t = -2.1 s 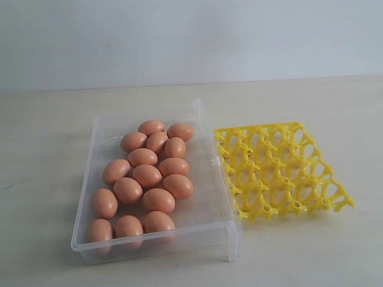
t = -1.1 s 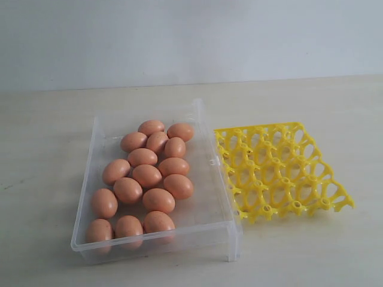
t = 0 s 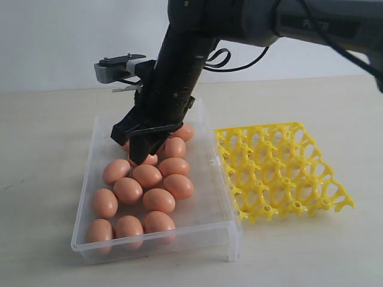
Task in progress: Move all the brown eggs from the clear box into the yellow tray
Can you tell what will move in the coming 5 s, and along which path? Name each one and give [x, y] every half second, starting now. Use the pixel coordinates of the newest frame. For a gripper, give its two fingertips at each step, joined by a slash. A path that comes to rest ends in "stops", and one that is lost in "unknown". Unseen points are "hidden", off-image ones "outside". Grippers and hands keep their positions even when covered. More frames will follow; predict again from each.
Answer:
brown egg: [147, 176] [146, 176] [144, 177] [138, 179] [140, 168] [165, 108] [217, 96] [234, 115] [229, 126] [227, 127] [227, 137]
brown egg: [142, 158] [142, 158] hidden [134, 160] hidden [132, 162] stops
brown egg: [127, 190] [127, 191] [124, 193] [115, 196] stops
brown egg: [116, 172] [116, 172] [114, 172] [107, 175] stops
clear plastic box: [156, 184] [156, 184] [154, 185] [146, 188] stops
robot's right gripper: [136, 161]/[151, 151] [136, 176]/[154, 163] [141, 188]/[160, 171] [132, 192]/[153, 171] [132, 190]/[148, 177] [146, 105]/[164, 93] [234, 108]/[258, 101] [223, 121]/[243, 120] [219, 131]/[238, 131] [218, 132]/[237, 132] [217, 134]/[242, 133]

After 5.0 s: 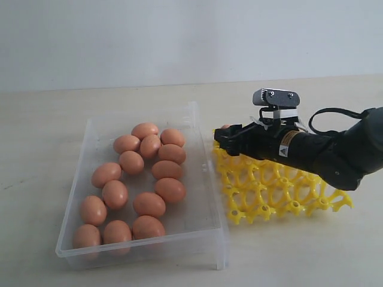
brown egg: [132, 163] [132, 163] [132, 163] [132, 163] [132, 163] [131, 162] [129, 159] [143, 68] [191, 93] [240, 118] [250, 130]
robot's right gripper: [217, 134]/[242, 133] [222, 38]/[222, 38] [132, 131]/[137, 128] [108, 156]/[133, 144] [115, 158]/[137, 145] [118, 169]/[141, 157] [116, 163]/[136, 151] [128, 69]/[152, 59] [255, 98]/[280, 94] [239, 125]/[260, 121] [241, 129]/[263, 125]

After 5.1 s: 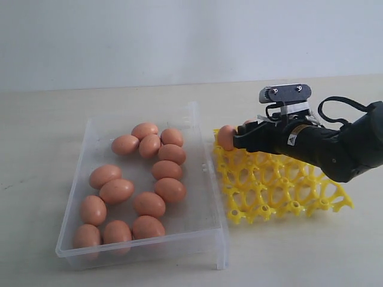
brown egg: [116, 191] [116, 191] [116, 191] [116, 191] hidden hidden [164, 108] [264, 93] [282, 107] [276, 122] [275, 129]
robot's right gripper: [240, 131]/[265, 127] [266, 90]/[277, 86] [174, 100]/[175, 100] [118, 194]/[115, 159] [110, 206]/[104, 173] [118, 212]/[112, 182] [111, 155]/[120, 127] [269, 89]/[294, 87] [263, 120]/[284, 121] [265, 123]/[286, 122] [263, 131]/[286, 130]

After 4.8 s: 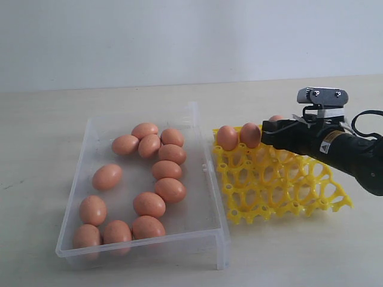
brown egg: [107, 178] [108, 178] [108, 178] [108, 178] [108, 178] [109, 178] [110, 178] [113, 164] [160, 106] [290, 108] [294, 122]
robot's right gripper: [265, 126]/[285, 125] [266, 123]/[292, 120] [243, 40]/[243, 40] [134, 150]/[142, 144] [99, 154]/[132, 161] [96, 156]/[127, 167] [98, 169]/[128, 180] [105, 166]/[130, 170] [130, 84]/[156, 82] [291, 99]/[316, 99] [285, 111]/[308, 111]

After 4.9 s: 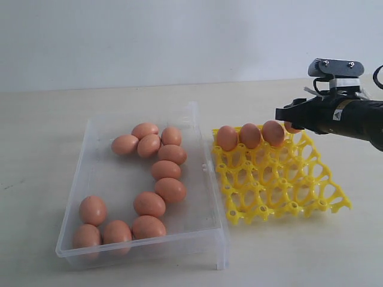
brown egg: [294, 121] [295, 126] [296, 131] [296, 132] [296, 132] [296, 132] [296, 132] [296, 132] [296, 132] hidden hidden
brown egg: [166, 170] [166, 170] [166, 170] [166, 170] [166, 170] [166, 170] [166, 170] [167, 170] hidden [239, 119] [239, 139]
brown egg: [172, 155] [172, 155] [172, 155] [172, 155] [172, 155] [172, 155] [173, 152] [174, 149] [168, 154] [145, 172] [114, 188]
robot's right gripper: [286, 112]/[309, 113] [285, 122]/[308, 120] [287, 111]/[318, 108] [232, 84]/[234, 83] [130, 139]/[135, 137] [149, 184]/[160, 161] [156, 176]/[168, 154] [161, 182]/[172, 162] [197, 101]/[220, 91] [227, 130]/[248, 124] [224, 144]/[244, 138]

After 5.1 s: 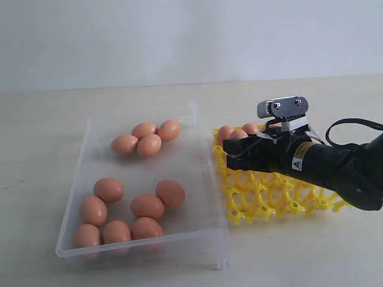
brown egg: [238, 142] [234, 145] [233, 155] stops
brown egg: [109, 190] [111, 187] [111, 181] [108, 175] [107, 172] [106, 169] [105, 169] [105, 169] [105, 169] [105, 170] hidden
robot's right gripper: [224, 147]/[243, 142] [220, 148]/[239, 144] [221, 139]/[241, 136] [193, 49]/[193, 49] [99, 85]/[99, 85] [121, 101]/[121, 100] [93, 183]/[90, 164] [96, 174]/[91, 146] [104, 182]/[100, 155] [104, 184]/[104, 160] [111, 147]/[121, 125]

